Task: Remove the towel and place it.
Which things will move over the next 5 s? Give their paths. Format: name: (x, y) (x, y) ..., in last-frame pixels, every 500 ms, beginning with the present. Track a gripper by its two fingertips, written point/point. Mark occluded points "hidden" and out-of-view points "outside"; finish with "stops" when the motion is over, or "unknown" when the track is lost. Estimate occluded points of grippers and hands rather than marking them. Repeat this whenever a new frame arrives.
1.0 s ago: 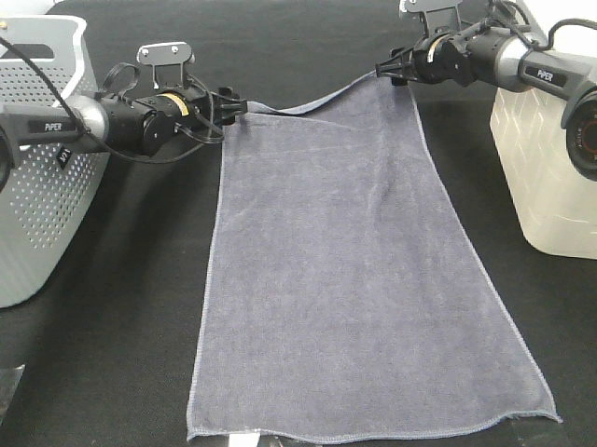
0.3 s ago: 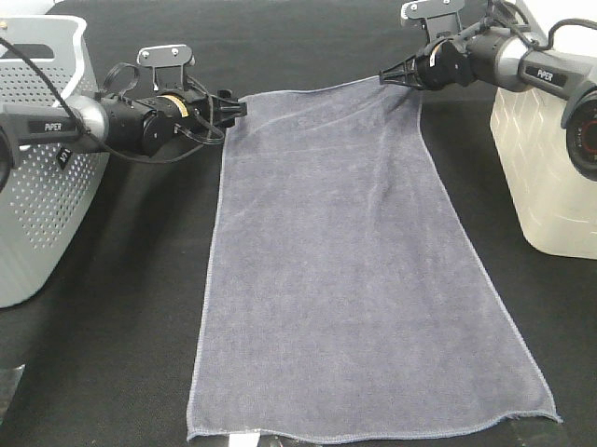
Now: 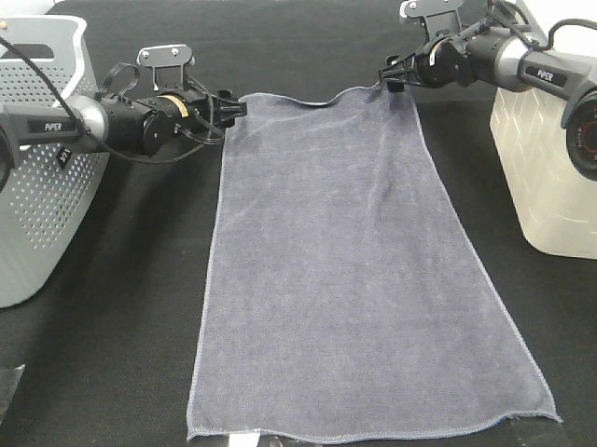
left gripper: (229, 122)/(234, 119) (226, 124)/(233, 120) (221, 88)/(234, 82) outside outside outside outside outside outside outside outside
right gripper: (392, 90)/(399, 90) (405, 79)/(411, 78) (402, 73)/(411, 69) (411, 43)/(463, 38) (442, 13)/(525, 11) (526, 85)/(584, 82) outside outside outside outside outside

